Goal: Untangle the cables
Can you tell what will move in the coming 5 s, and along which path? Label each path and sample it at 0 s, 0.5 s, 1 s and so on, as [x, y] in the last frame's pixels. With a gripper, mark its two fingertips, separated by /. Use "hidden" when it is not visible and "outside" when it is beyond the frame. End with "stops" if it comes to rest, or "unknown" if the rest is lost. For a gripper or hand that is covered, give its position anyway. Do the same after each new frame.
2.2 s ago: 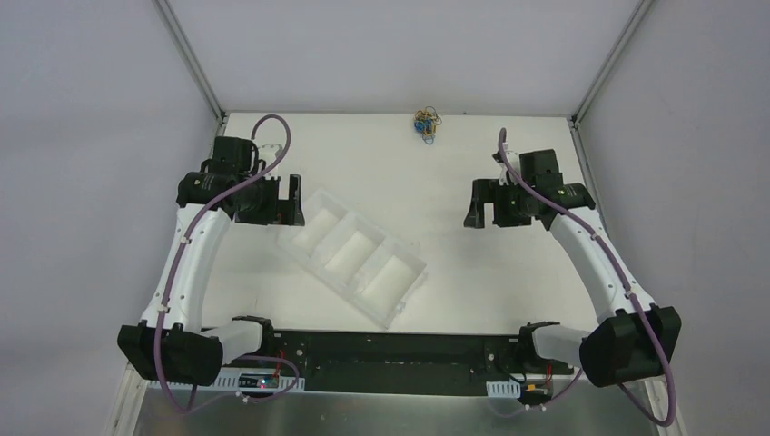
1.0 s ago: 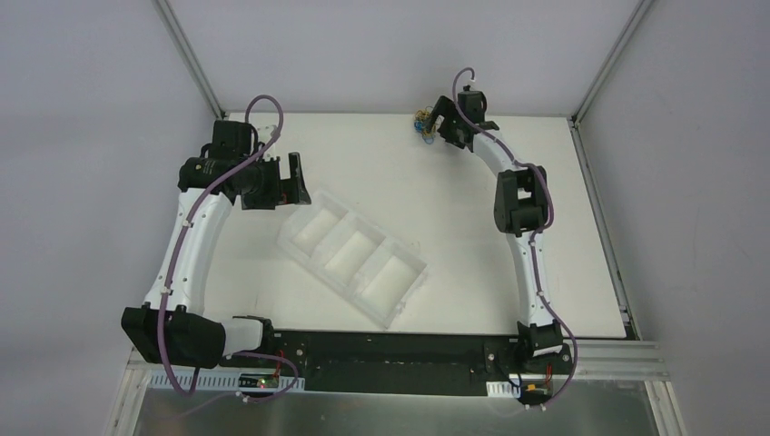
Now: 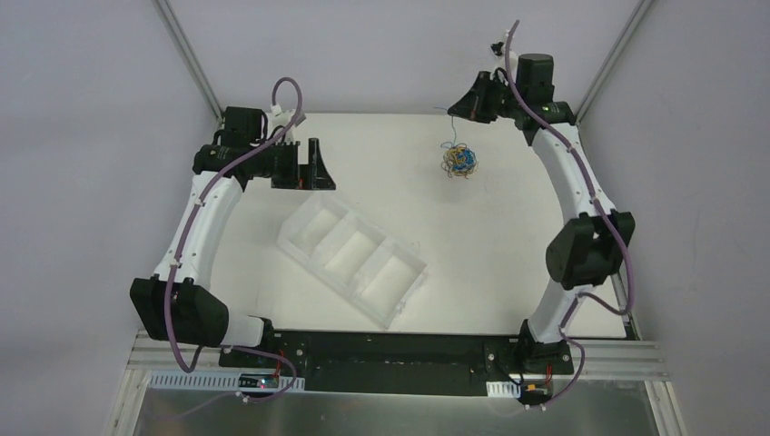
blue cable: [458, 158] [442, 197] [450, 217] [453, 216] [454, 214] [453, 203] [424, 181] [341, 134] [313, 116] [311, 118] [310, 159]
dark brown cable: [458, 160] [441, 198] [452, 216] [454, 216] [456, 215] [470, 214] [488, 215] [500, 224] [501, 222] [496, 210] [494, 206]
multicoloured cable tangle: [458, 160] [441, 198] [452, 216] [454, 216] [457, 215] [473, 214] [493, 216] [499, 224] [496, 222] [492, 213] [491, 209]
robot's left gripper: [309, 184]/[337, 185] [392, 168]/[409, 187] [407, 184]/[424, 193] [436, 214]/[449, 217] [443, 220]/[447, 220] [428, 205]/[428, 205] [364, 142]/[365, 142] [302, 101]/[303, 101] [274, 88]/[275, 87] [284, 76]/[285, 76] [283, 115]/[284, 115]
robot's right gripper: [449, 112]/[449, 112] [444, 157]/[444, 157] [475, 210]/[475, 210] [473, 220]/[484, 228] [457, 209]/[465, 216] [487, 218]/[487, 218] [515, 220]/[515, 220] [527, 224]/[527, 224] [529, 221]/[529, 221] [519, 203]/[519, 203] [514, 200]/[514, 200]

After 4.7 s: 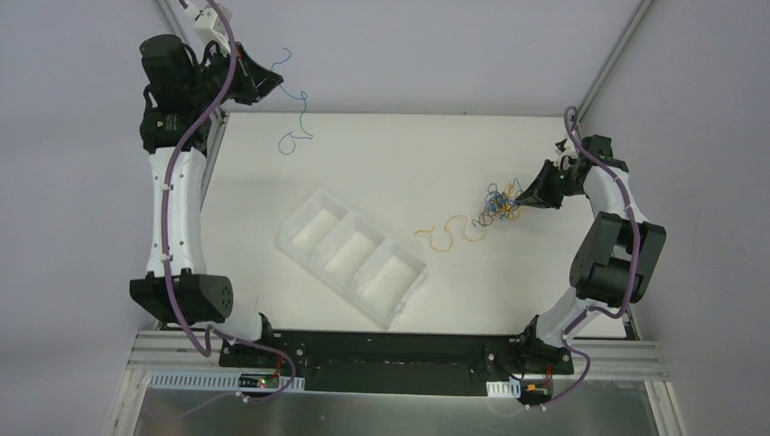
blue cable: [294, 112] [321, 192] [321, 203] [321, 214] [322, 222] [314, 226] stops
dark brown cable: [496, 206] [492, 206] [492, 206] [491, 207] [489, 207] [480, 205] [458, 198] [459, 189] [452, 169] [418, 126] [398, 119]
multicoloured cable tangle: [492, 210] [490, 208] [489, 209] [489, 209] [487, 209] [478, 208] [459, 201] [459, 194] [454, 174] [435, 142] [427, 134]
robot's left gripper: [281, 75]/[282, 75] [289, 147]/[290, 147] [284, 125]/[285, 126] [288, 147]/[289, 147] [316, 218]/[317, 219] [326, 168]/[348, 188] [421, 186]/[438, 197] [452, 194]/[453, 195] [438, 160]/[439, 161] [365, 74]/[366, 75] [340, 54]/[341, 54]
robot's right gripper: [517, 202]/[517, 202] [514, 200]/[514, 200] [514, 201]/[514, 201] [514, 202]/[514, 202] [513, 203]/[513, 203] [501, 199]/[501, 199] [479, 192]/[479, 192] [475, 193]/[475, 193] [493, 198]/[493, 198] [525, 207]/[525, 207] [526, 213]/[527, 214]

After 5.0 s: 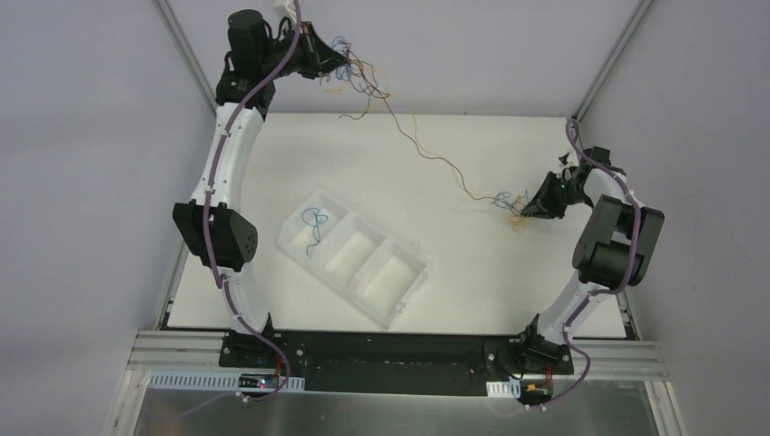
dark brown cable: [397, 120] [440, 174] [436, 183] [451, 186] [455, 192] [450, 199] [448, 202] [447, 202] [458, 204] [455, 205] [447, 209]
multicoloured cable tangle: [427, 135] [457, 178] [461, 187] [468, 192] [468, 196] [463, 200] [462, 202] [462, 203] [468, 206] [466, 206] [459, 211]
robot's left gripper: [347, 58]/[348, 58] [434, 136]/[435, 136] [448, 151]/[449, 151] [423, 151]/[423, 151] [411, 150]/[420, 155] [441, 170]/[450, 180] [441, 172]/[444, 174] [437, 167]/[437, 167] [406, 121]/[406, 121] [418, 145]/[427, 155] [438, 183]/[442, 188]
robot's right gripper: [522, 212]/[525, 214] [477, 163]/[492, 175] [448, 173]/[451, 176] [463, 178]/[463, 178] [470, 187]/[470, 187] [455, 190]/[455, 190] [453, 191]/[453, 191] [456, 192]/[456, 192] [475, 202]/[475, 202] [465, 203]/[465, 203] [453, 205]/[453, 205]

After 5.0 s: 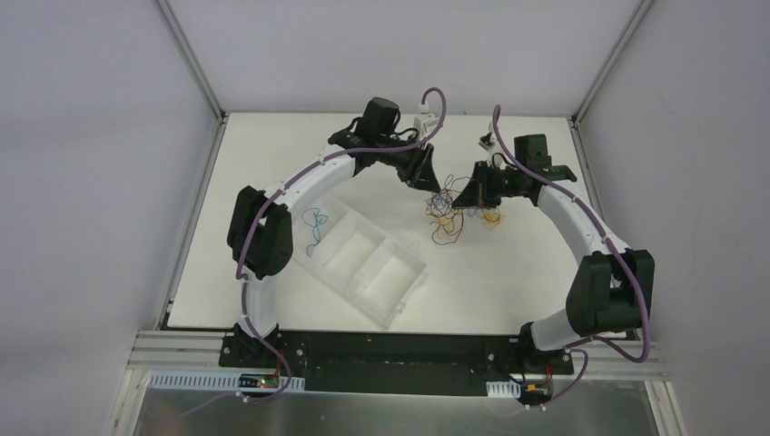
dark brown cable: [446, 210] [445, 211] [445, 213] [445, 214] [444, 213] [446, 201] [455, 200] [463, 226] [454, 233] [453, 234] [453, 241]
multicoloured cable tangle: [458, 212] [457, 214] [457, 215] [457, 217] [457, 217] [461, 215] [469, 213] [474, 220] [471, 216] [473, 216] [471, 224]
robot's left gripper: [438, 184]/[442, 189] [442, 195]/[445, 199] [440, 191]/[444, 196] [444, 178]/[449, 185] [445, 184]/[450, 190] [444, 155]/[444, 156] [425, 91]/[425, 91] [400, 52]/[402, 55] [422, 171]/[435, 179] [434, 216]/[447, 222] [446, 226]/[447, 227]
robot's right gripper: [453, 205]/[453, 205] [448, 202]/[448, 202] [449, 206]/[449, 206] [448, 211]/[448, 211] [445, 213]/[445, 213] [463, 210]/[463, 210] [474, 199]/[474, 199] [490, 216]/[490, 216] [463, 200]/[463, 200] [460, 200]/[460, 200] [451, 197]/[468, 205]

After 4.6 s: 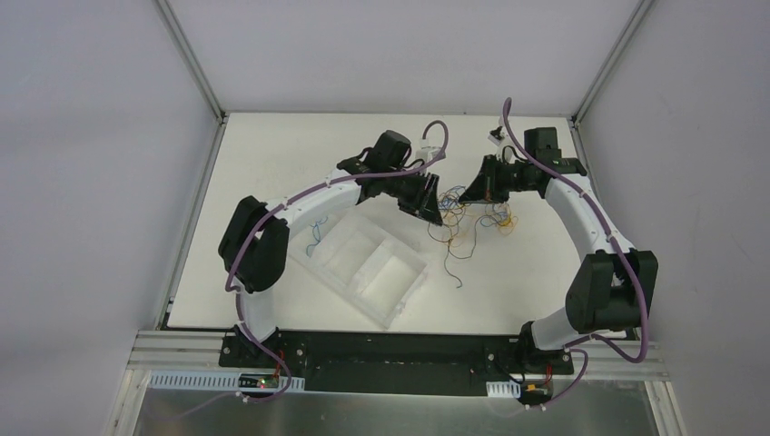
dark brown cable: [454, 234] [452, 244] [451, 254] [444, 213] [429, 152] [379, 116] [324, 104] [274, 91] [321, 128] [313, 184] [315, 187]
multicoloured cable tangle: [473, 216] [471, 227] [468, 239] [474, 238] [482, 233] stops
robot's left gripper: [437, 219]/[443, 222] [449, 229]/[449, 229] [444, 233]/[444, 234] [443, 208]/[444, 208] [401, 74]/[401, 75] outside [289, 10]/[290, 10] outside outside [300, 136]/[301, 136] [287, 101]/[287, 102]
robot's right gripper: [460, 200]/[460, 200] [445, 199]/[463, 207] [436, 232]/[453, 239] [458, 237]/[458, 237] [485, 225]/[485, 225] [487, 227]/[487, 227] [487, 223]/[487, 223] [479, 216]/[499, 219] [473, 208]/[501, 213] stops

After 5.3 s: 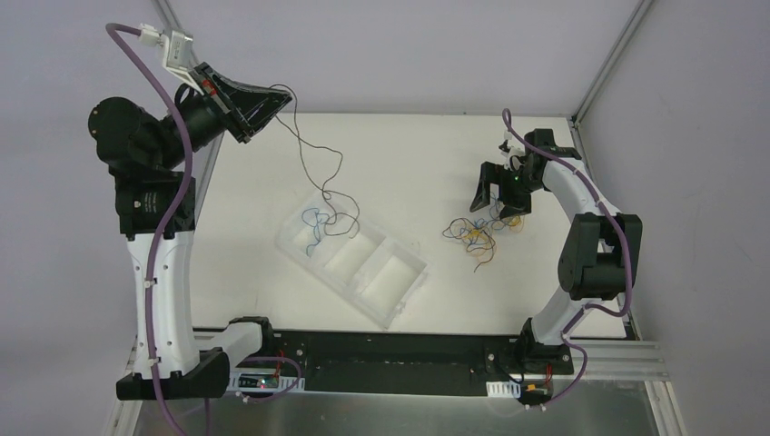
dark brown cable: [322, 181] [340, 215] [350, 245] [346, 245] [351, 252] stops
robot's left gripper: [288, 90]/[289, 90] [323, 154]/[323, 154] [336, 207]/[337, 207] [309, 189]/[310, 189] [355, 218]/[356, 219] [359, 249]/[364, 252] [355, 200]/[379, 219] [413, 206]/[427, 215] [438, 220]/[451, 222] [452, 223]/[452, 223] [422, 190]/[423, 190]
robot's right gripper: [472, 209]/[499, 216] [472, 212]/[499, 218] [472, 213]/[499, 220] [472, 216]/[499, 223] [472, 222]/[499, 228] [473, 226]/[500, 232] [475, 227]/[502, 233] [477, 231]/[495, 236] [477, 232]/[480, 233] [471, 226]/[471, 226] [487, 230]/[487, 230]

